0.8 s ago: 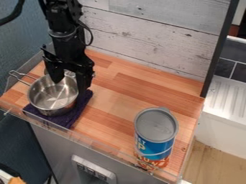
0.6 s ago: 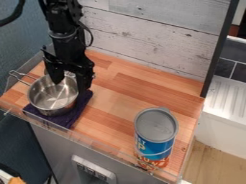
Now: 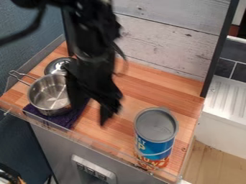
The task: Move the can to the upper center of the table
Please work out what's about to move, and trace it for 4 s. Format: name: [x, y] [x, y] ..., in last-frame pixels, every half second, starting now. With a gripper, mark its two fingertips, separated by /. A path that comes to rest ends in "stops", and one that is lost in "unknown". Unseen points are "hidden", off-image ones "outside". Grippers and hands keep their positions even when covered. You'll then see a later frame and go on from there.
blue and orange soup can: [155, 138] [155, 138] [156, 134] [152, 119] [145, 98] [143, 81] [143, 75] [143, 71] [143, 68]
black robot gripper: [76, 111]/[102, 125] [106, 132]/[136, 158] [125, 142]/[159, 163] [128, 127]/[161, 142] [121, 101]/[153, 111] [121, 83]/[149, 93] [117, 76]/[144, 85] [111, 70]/[138, 79] [106, 64]/[132, 72]

